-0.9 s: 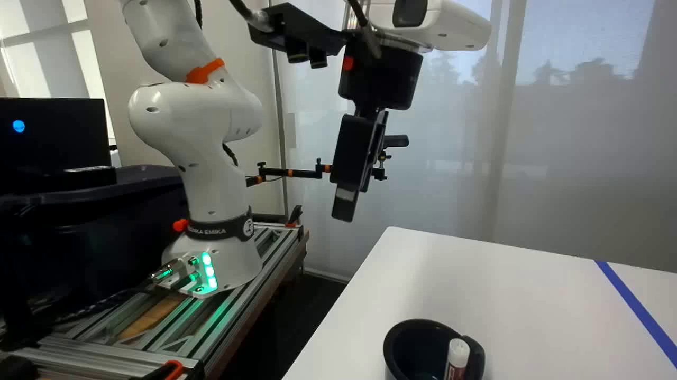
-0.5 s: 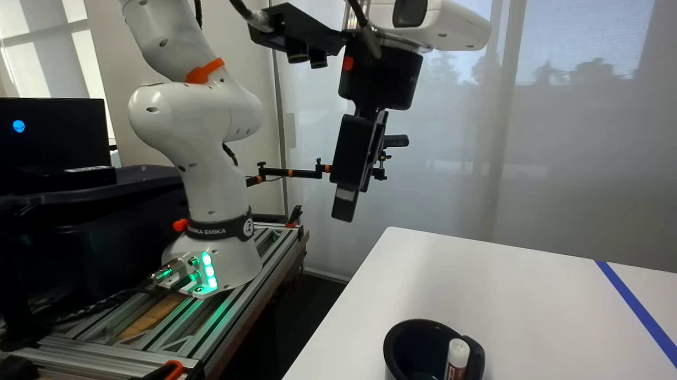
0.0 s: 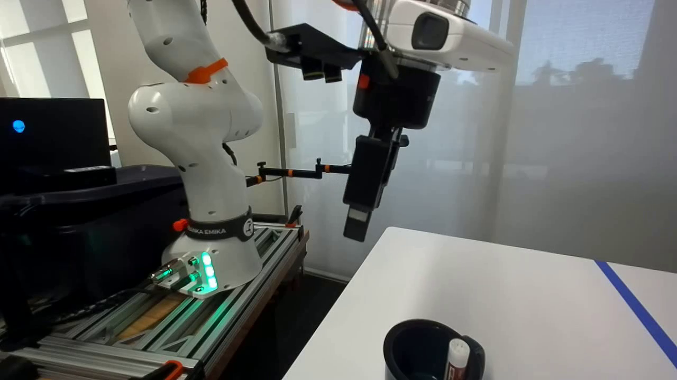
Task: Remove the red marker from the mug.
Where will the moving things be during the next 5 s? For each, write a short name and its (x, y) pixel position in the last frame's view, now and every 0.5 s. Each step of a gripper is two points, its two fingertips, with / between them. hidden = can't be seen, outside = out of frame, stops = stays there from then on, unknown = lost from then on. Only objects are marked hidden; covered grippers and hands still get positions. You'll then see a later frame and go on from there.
red Expo marker: (454, 374) (454, 374) (454, 374) hidden hidden hidden (448, 368) (448, 325) (475, 266) (523, 291) (568, 352)
gripper: (352, 238)/(367, 208) (403, 294)/(412, 249) (440, 350)/(452, 295) (447, 374)/(464, 318) (446, 379)/(463, 329) (445, 375)/(454, 351) (454, 364)/(459, 350) (454, 304)/(459, 293) (477, 239)/(484, 229) (531, 267)/(536, 255) (577, 331)/(581, 317)

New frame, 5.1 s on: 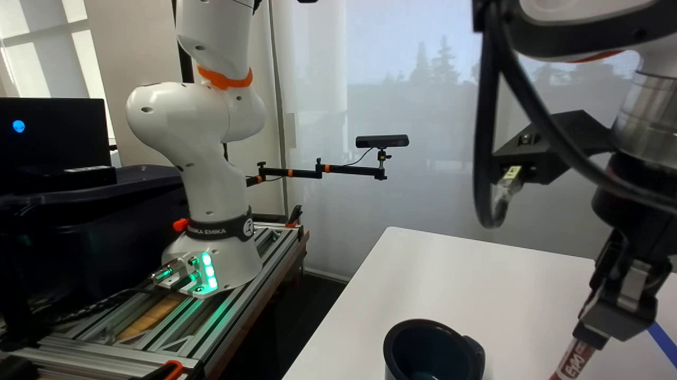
gripper: (584, 341)/(588, 327) outside outside outside outside/(572, 372) outside outside outside outside outside/(568, 370) (566, 366)/(553, 308)

